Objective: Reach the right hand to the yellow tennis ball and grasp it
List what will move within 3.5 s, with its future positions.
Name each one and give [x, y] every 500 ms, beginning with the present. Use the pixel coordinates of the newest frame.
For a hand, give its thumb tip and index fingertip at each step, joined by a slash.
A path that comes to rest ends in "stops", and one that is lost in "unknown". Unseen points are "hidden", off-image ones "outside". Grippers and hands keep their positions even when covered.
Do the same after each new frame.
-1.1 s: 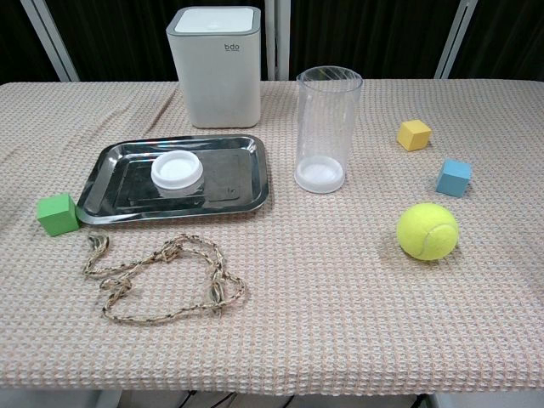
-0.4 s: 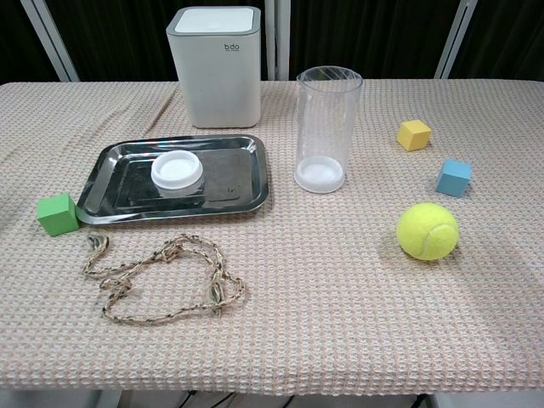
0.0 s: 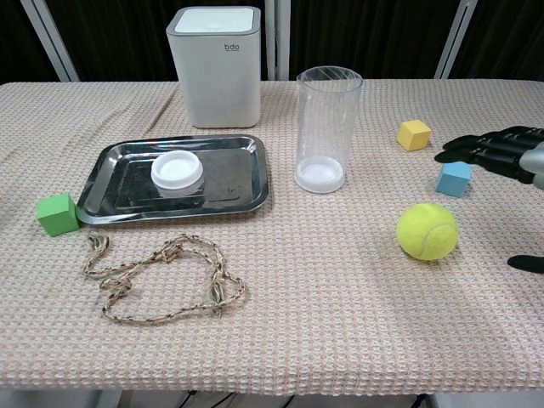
yellow tennis ball: [428, 231] [428, 231] [432, 206] [422, 66] [354, 23] [339, 69] [323, 159] [322, 160]
right robot hand: [508, 262]/[435, 158] [454, 267]/[388, 183] [442, 236]/[400, 190] [426, 103]/[389, 46] [360, 53]/[321, 4] [355, 76]/[315, 15] [375, 73]/[348, 0] outside

